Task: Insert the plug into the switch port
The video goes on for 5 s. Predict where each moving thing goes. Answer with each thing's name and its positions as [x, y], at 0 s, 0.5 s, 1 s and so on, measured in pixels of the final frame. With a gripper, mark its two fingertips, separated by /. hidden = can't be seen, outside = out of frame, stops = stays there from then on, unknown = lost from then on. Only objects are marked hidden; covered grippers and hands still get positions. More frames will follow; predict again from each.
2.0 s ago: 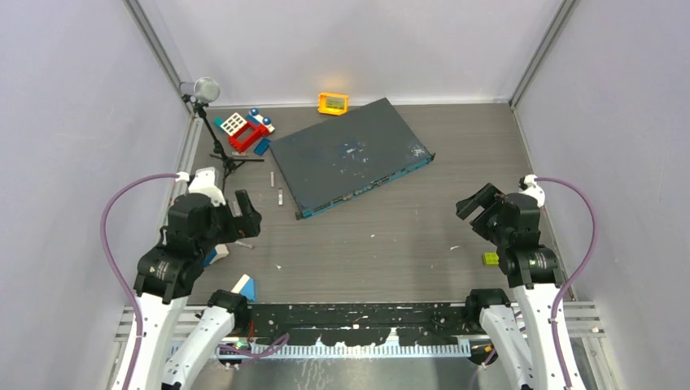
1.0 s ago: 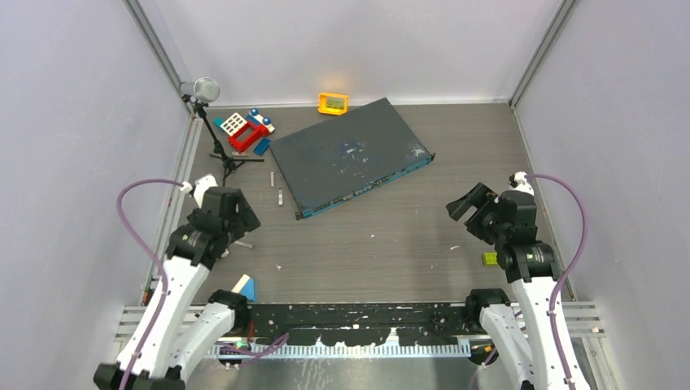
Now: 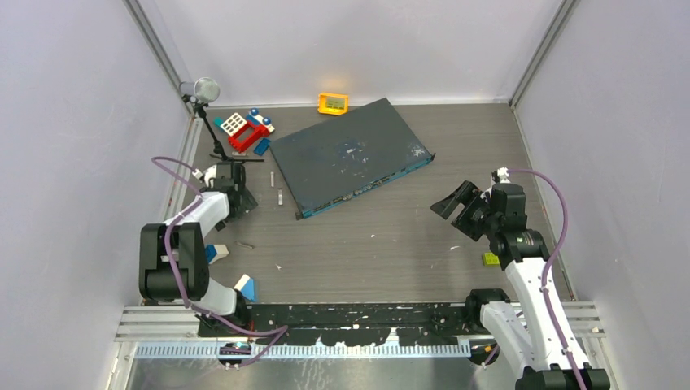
small silver plug: hidden [237, 210] [240, 210] [241, 209] hidden [378, 255] hidden hidden hidden hidden hidden
robot's left gripper: [224, 224]/[247, 209] [228, 215]/[241, 206] [233, 212]/[237, 209] [266, 199]/[270, 197] [351, 234]/[355, 236] [377, 259]/[380, 264] [365, 245]/[367, 250] stops
robot's right gripper: [433, 208]/[452, 222] [433, 207]/[452, 221] [434, 207]/[452, 221] [438, 199]/[457, 211] [446, 191]/[467, 200] [438, 189]/[455, 192] [407, 204]/[417, 209] [364, 236]/[374, 234] [365, 238]/[373, 233] [367, 244]/[375, 239] [366, 244]/[370, 241]

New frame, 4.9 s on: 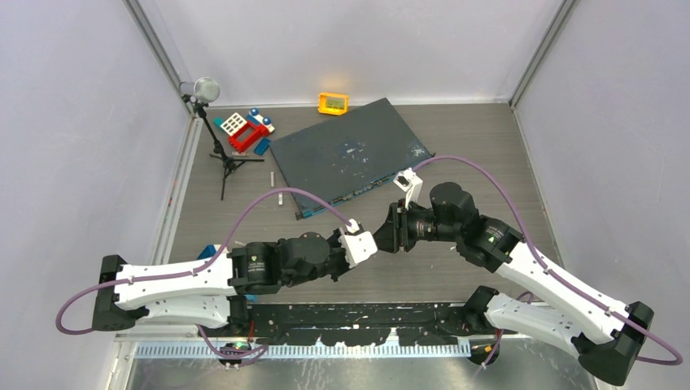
small silver plug: hidden hidden [368, 246] [378, 255] [385, 253] [388, 264] [390, 273] [395, 277] [402, 277] [385, 255] [366, 247]
robot's left gripper: [363, 247]/[366, 253] [363, 247]/[366, 254] [351, 236]/[362, 262] [352, 239]/[358, 269] [376, 256]/[376, 290] [379, 248]/[381, 286] [394, 257]/[394, 292] [401, 272]/[400, 292] [405, 278]/[404, 284] [390, 262]/[391, 267] [361, 241]/[362, 247]
robot's right gripper: [367, 244]/[371, 241] [366, 244]/[368, 242] [369, 239]/[371, 237] [381, 251]/[381, 246] [393, 255]/[391, 250] [399, 267]/[396, 262] [400, 275]/[398, 271] [403, 279]/[400, 274] [406, 282]/[404, 277] [405, 287]/[394, 249] [390, 237]/[400, 206]

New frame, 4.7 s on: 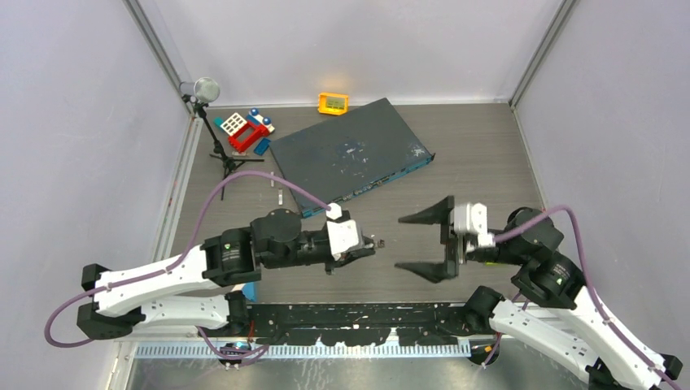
small silver plug: [375, 243] [362, 248] [349, 253] [341, 254] [338, 250] [338, 243] [337, 242] [336, 242] [336, 242] [338, 238] [341, 232]
robot's left gripper: [374, 245]/[376, 250] [358, 243]/[359, 249] [346, 250]/[346, 256] [338, 255]/[338, 261] [335, 244]/[335, 250] stops
robot's right gripper: [394, 261]/[396, 220] [382, 242]/[390, 212] [365, 246]/[372, 218] [356, 262]/[359, 232] [353, 259]/[355, 232] [343, 255]/[345, 231] [339, 249]/[341, 231] [339, 249]/[341, 233] [338, 250]/[339, 239] stops

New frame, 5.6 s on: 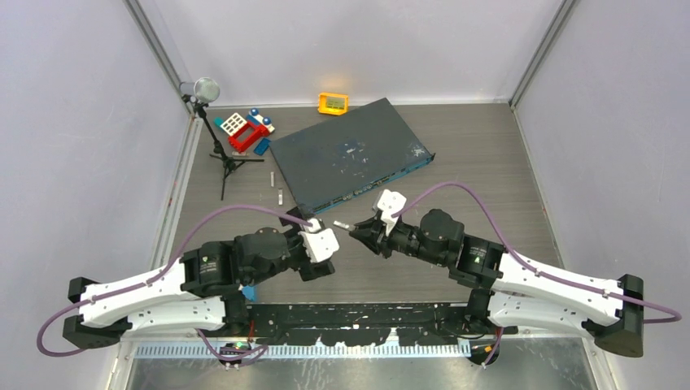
small silver plug: [344, 225] [354, 224] [363, 223] [360, 219] [352, 214] [345, 209] [343, 208] [343, 207] stops
robot's left gripper: [314, 215]/[332, 253] [287, 203]/[319, 213] [292, 191]/[322, 195] [296, 189]/[323, 192] stops
robot's right gripper: [350, 231]/[353, 226] [370, 215]/[374, 212] [369, 227]/[373, 225] [359, 223]/[363, 220] [356, 216]/[359, 214] [347, 214]/[351, 212] [345, 214]/[349, 212] [344, 212]/[348, 210] [344, 210]/[348, 208] stops

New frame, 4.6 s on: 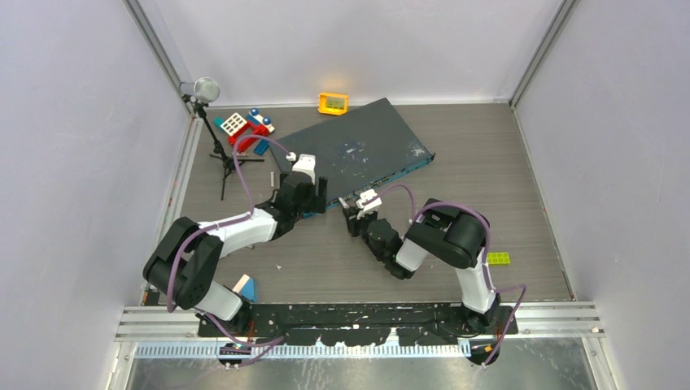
robot's right gripper: [344, 208]/[347, 206] [343, 207]/[347, 205] [341, 206]/[345, 204] [341, 205]/[345, 203] [339, 206]/[349, 202] [338, 213]/[356, 205] [353, 214]/[354, 214] [359, 216]/[359, 216] [351, 219]/[351, 219] [347, 213]/[347, 213] [347, 210]/[347, 210]

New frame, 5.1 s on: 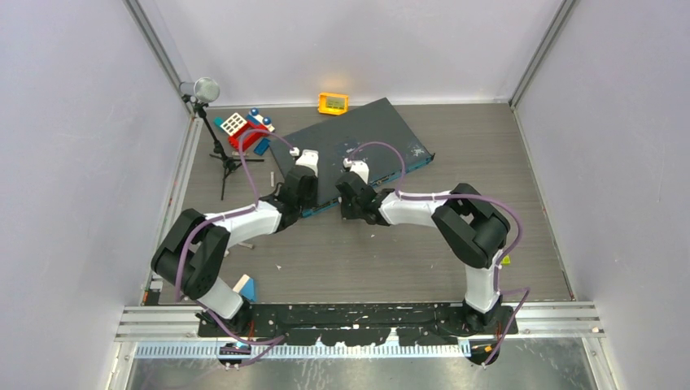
robot's left gripper: [310, 191]/[311, 191] [310, 191]/[312, 191] [311, 190]/[312, 190] [312, 190]/[313, 190] [312, 190]/[314, 190] [312, 190]/[314, 190] [312, 172]/[314, 173] [301, 145]/[306, 144] [286, 124]/[296, 123] [290, 127]/[298, 125] [295, 126]/[301, 126]
robot's right gripper: [346, 210]/[346, 210] [344, 207]/[344, 207] [343, 205]/[343, 205] [341, 203]/[341, 203] [348, 203]/[348, 203] [375, 211]/[375, 211] [377, 217]/[377, 217] [374, 219]/[374, 219] [370, 220]/[370, 220] [366, 220]/[366, 220] [353, 212]/[354, 211]

